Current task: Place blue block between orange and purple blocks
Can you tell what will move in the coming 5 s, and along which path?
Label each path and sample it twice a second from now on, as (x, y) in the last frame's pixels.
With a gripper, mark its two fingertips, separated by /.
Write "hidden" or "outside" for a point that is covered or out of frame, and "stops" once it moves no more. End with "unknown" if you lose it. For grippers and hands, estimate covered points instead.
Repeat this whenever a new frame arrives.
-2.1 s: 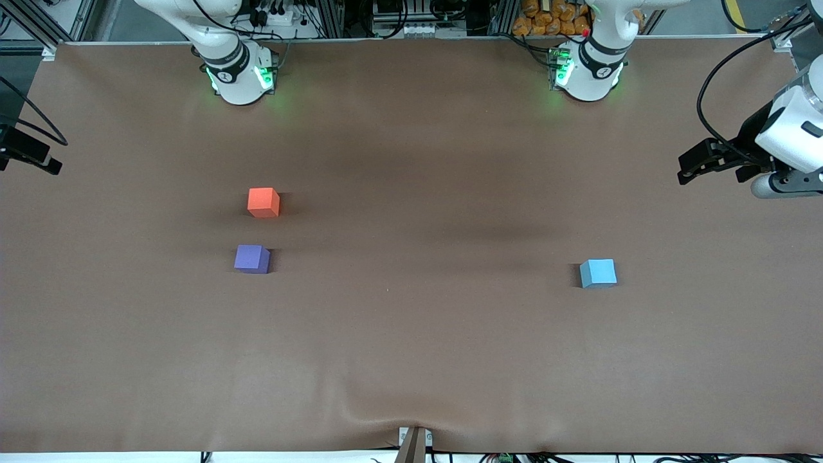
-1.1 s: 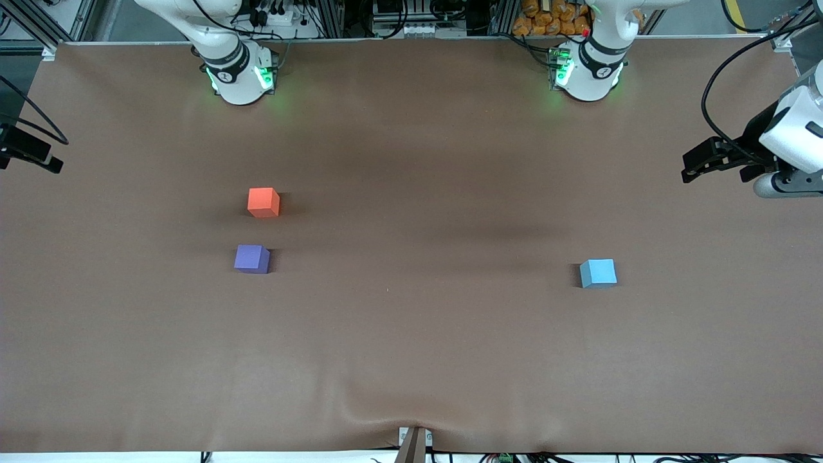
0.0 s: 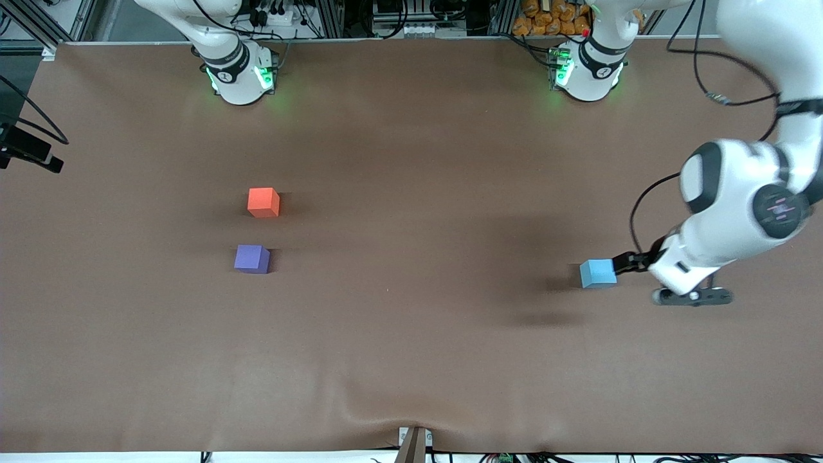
light blue block: (598, 273) (598, 273) hidden hidden hidden hidden hidden (399, 246) stops
robot's left gripper: (618, 271)/(659, 270) (591, 275)/(626, 275) (586, 273)/(617, 273) (572, 275)/(594, 277) (451, 245)/(474, 248) (391, 240)/(411, 246) (384, 236)/(417, 246) (488, 251)/(534, 252) (624, 269)/(673, 266) (660, 272)/(709, 266) (692, 248)/(745, 240)
robot's right gripper: (9, 164)/(59, 168) (9, 164)/(59, 168) (9, 164)/(59, 168) (9, 164)/(59, 168) (10, 164)/(61, 168) (23, 174)/(72, 178) (79, 188)/(126, 187) (201, 211)/(244, 212) (338, 223)/(377, 231) (373, 235)/(408, 241) (378, 243)/(411, 250)

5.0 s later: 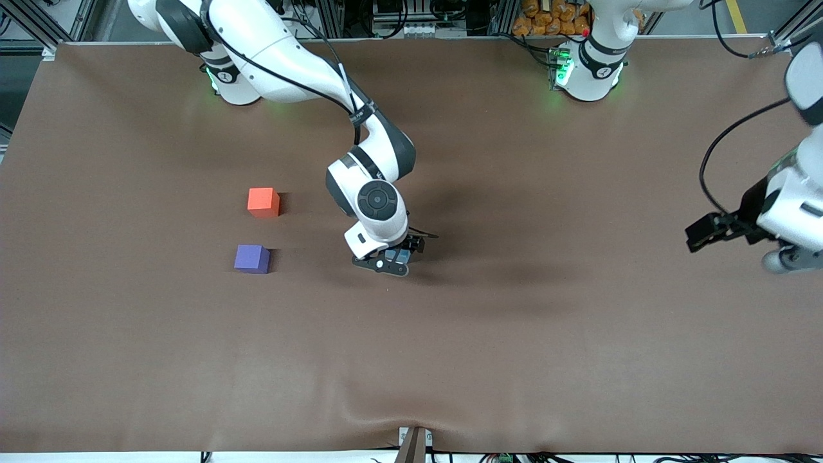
light blue block: (399, 246) (399, 246) hidden (289, 226) (263, 222) (254, 224) (255, 227) stops
robot's left gripper: (692, 247)/(745, 239) (683, 212)/(736, 206) (692, 208)/(745, 201) (697, 193)/(751, 186) (693, 190)/(748, 183) stops
robot's right gripper: (378, 243)/(411, 250) (383, 246)/(408, 252) (339, 239)/(362, 244) (264, 228)/(290, 229) (241, 224)/(264, 223) (237, 227)/(259, 225) (235, 230)/(256, 228) (240, 233)/(260, 232) (242, 235)/(261, 233) (236, 233)/(266, 231) (183, 238)/(224, 236)

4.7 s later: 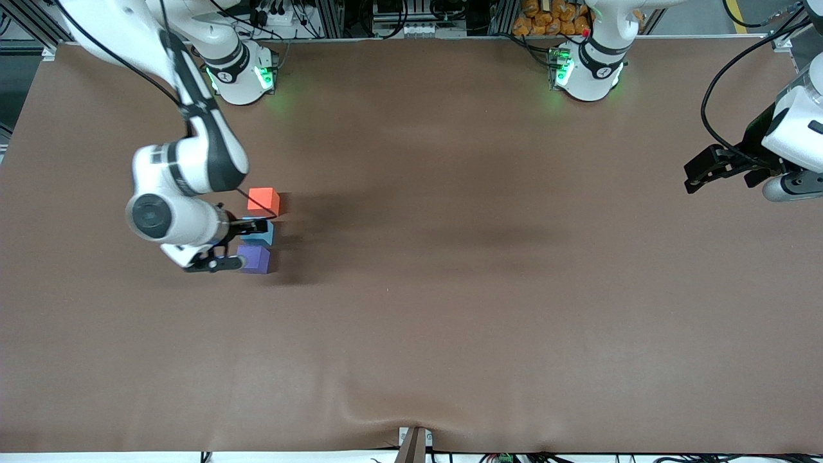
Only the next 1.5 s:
robot's right gripper: (224, 232)/(260, 229) (131, 240)/(176, 240) (19, 197)/(75, 193) outside/(49, 152)

